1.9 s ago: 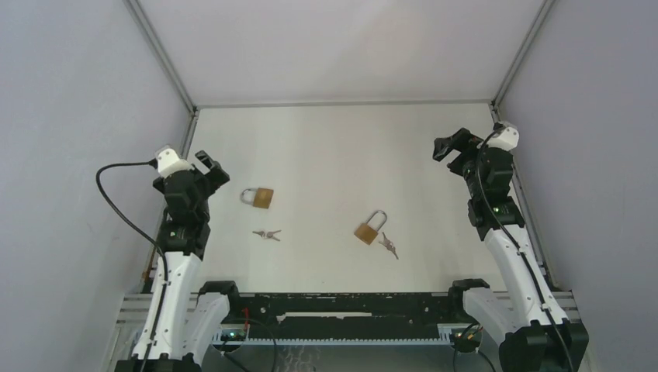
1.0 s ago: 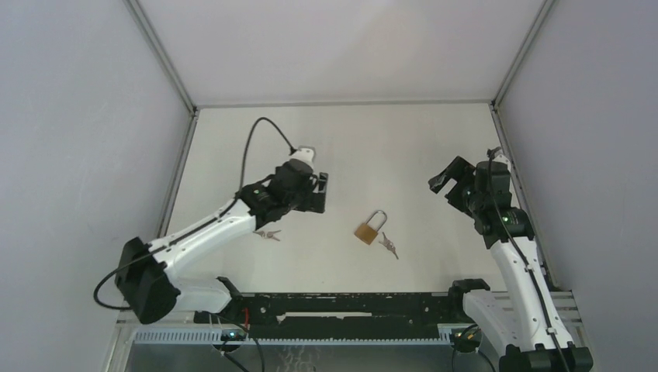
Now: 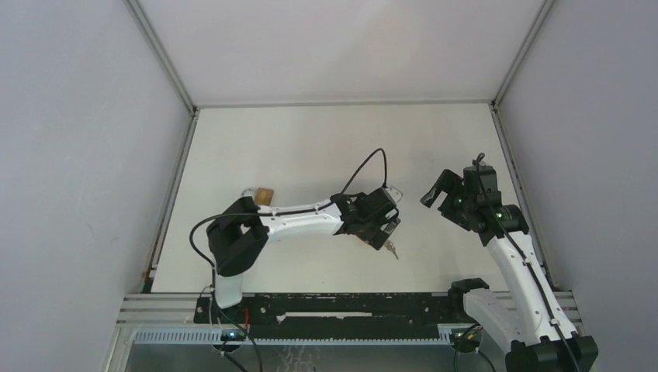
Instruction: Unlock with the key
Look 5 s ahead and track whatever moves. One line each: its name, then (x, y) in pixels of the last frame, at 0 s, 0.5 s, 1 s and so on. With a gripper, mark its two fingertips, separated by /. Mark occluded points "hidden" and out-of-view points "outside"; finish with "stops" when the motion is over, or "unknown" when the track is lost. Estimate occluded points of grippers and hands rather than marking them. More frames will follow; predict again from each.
brass padlock with long shackle: (370, 228) hidden hidden hidden hidden (341, 210) stops
robot's left gripper: (358, 224)/(380, 241) (356, 226)/(375, 241) (355, 225)/(370, 233) (334, 216)/(351, 218) (328, 217)/(350, 219) (320, 206)/(348, 206) (294, 206)/(322, 207) (292, 208)/(319, 209) (294, 209)/(320, 210) (311, 210)/(333, 214) (327, 217)/(343, 224)
robot's right gripper: (423, 200)/(448, 215) (423, 202)/(448, 217) (423, 203)/(448, 218) (415, 211)/(441, 224) (391, 234)/(418, 235) (384, 246)/(408, 242) (383, 252)/(402, 248) (383, 250)/(399, 247) (387, 240)/(388, 240) (385, 243)/(385, 243) (377, 243)/(377, 243)

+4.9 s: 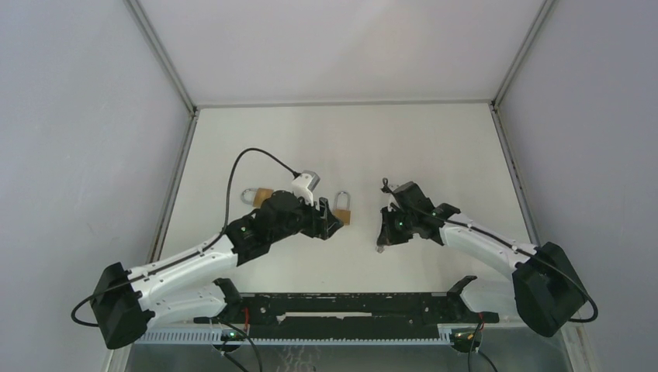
bunch of silver keys: (380, 247) (361, 247) (358, 248) (355, 249) (355, 249) (354, 248) (355, 245) (355, 244) (354, 241) (354, 235) (354, 231)
robot's left gripper: (326, 217)/(342, 223) (339, 222)/(349, 230) (345, 232)/(349, 238) (351, 237)/(352, 240) (353, 236)/(354, 237) (356, 229)/(357, 231) (355, 228)/(356, 230) (355, 228)/(356, 229) (355, 226)/(356, 227) (357, 221)/(357, 221) (358, 216)/(358, 216)
robot's right gripper: (378, 243)/(378, 243) (357, 240)/(357, 240) (352, 240)/(352, 240) (351, 242)/(351, 242) (350, 243)/(350, 243) (349, 243)/(349, 243) (351, 237)/(351, 237) (351, 236)/(351, 236) (351, 233)/(351, 233) (353, 227)/(353, 227) (353, 222)/(353, 222)

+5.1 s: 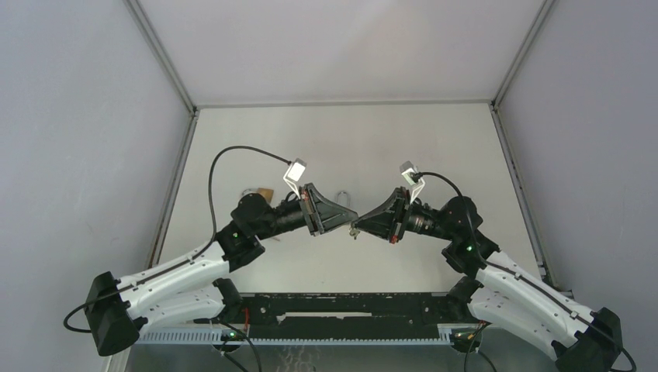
bunch of silver keys: (354, 230) (352, 225) (350, 224) (345, 213) (342, 196) (342, 188) (340, 183) (337, 180) (335, 178) stops
robot's left gripper: (358, 215)/(358, 215) (353, 211)/(353, 211) (348, 208)/(348, 208) (342, 194)/(342, 194) (335, 175)/(335, 175) (334, 166)/(334, 166) (333, 163)/(333, 163) (330, 158)/(330, 158) stops
robot's right gripper: (353, 221)/(353, 221) (354, 217)/(355, 214) (358, 217)/(360, 208) (358, 212)/(361, 205) (356, 204)/(360, 195) (351, 185)/(355, 176) (341, 180)/(343, 173) (336, 181)/(336, 177) (334, 175)/(334, 173) (333, 173)/(334, 172) (331, 170)/(331, 170)

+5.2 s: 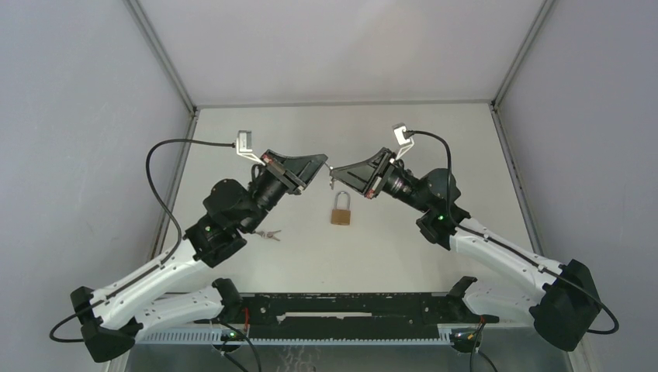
bunch of silver keys: (331, 176) (329, 177) (339, 183) (371, 192) (399, 202) (408, 209) (411, 210) stops
robot's left gripper: (325, 155)/(325, 155) (320, 161)/(320, 161) (307, 168)/(318, 163) (294, 192)/(318, 194) (304, 217)/(329, 220) (317, 225)/(344, 229) (328, 217)/(353, 220) (328, 220)/(349, 221) (330, 221)/(349, 217) (328, 213)/(351, 208) (324, 213)/(346, 209)
robot's right gripper: (331, 171)/(331, 171) (330, 171)/(330, 171) (337, 177)/(337, 177) (379, 184)/(379, 184) (404, 200)/(404, 200) (412, 206)/(412, 206) stops

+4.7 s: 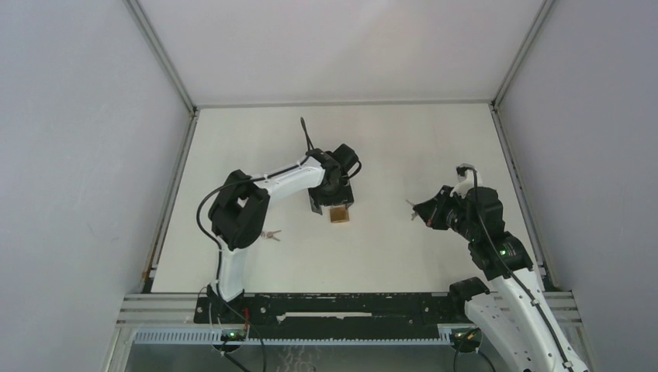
brass padlock with long shackle: (338, 208) (338, 208) (338, 208) (338, 208) (338, 208) (338, 208) (338, 208) (339, 208) (339, 207) (342, 202) (347, 188)
robot's left gripper: (322, 213)/(345, 208) (325, 211)/(347, 208) (327, 214)/(349, 211) (328, 218)/(348, 216) (329, 217)/(349, 217) (329, 216)/(349, 216) (329, 216)/(348, 215) (329, 215)/(348, 215) (331, 215)/(347, 214) (333, 211)/(350, 208) (342, 195)/(358, 189)

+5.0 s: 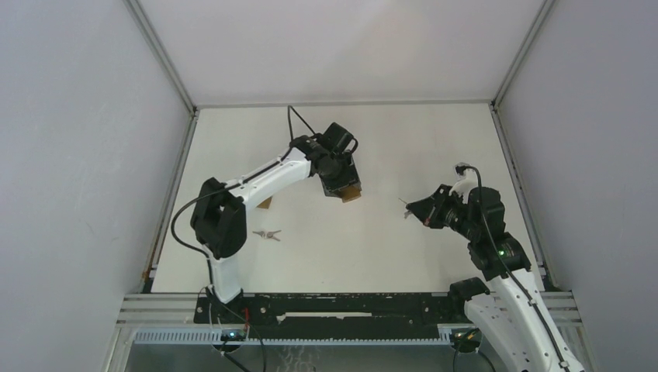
brass padlock with long shackle: (347, 187) (347, 177) (345, 169) (343, 167) stops
bunch of silver keys: (406, 209) (387, 203) (375, 197) (369, 190) (365, 187) (363, 185) (362, 185) (361, 184) stops
robot's left gripper: (342, 195)/(358, 189) (345, 186)/(359, 175) (347, 177)/(358, 163) (344, 176)/(353, 160) stops
robot's right gripper: (408, 206)/(408, 206) (387, 201)/(387, 201) (377, 194)/(377, 194) (372, 186)/(372, 186) (367, 184)/(367, 184) (364, 181)/(364, 181) (363, 182)/(363, 182) (362, 181)/(362, 181) (362, 177)/(362, 177) stops

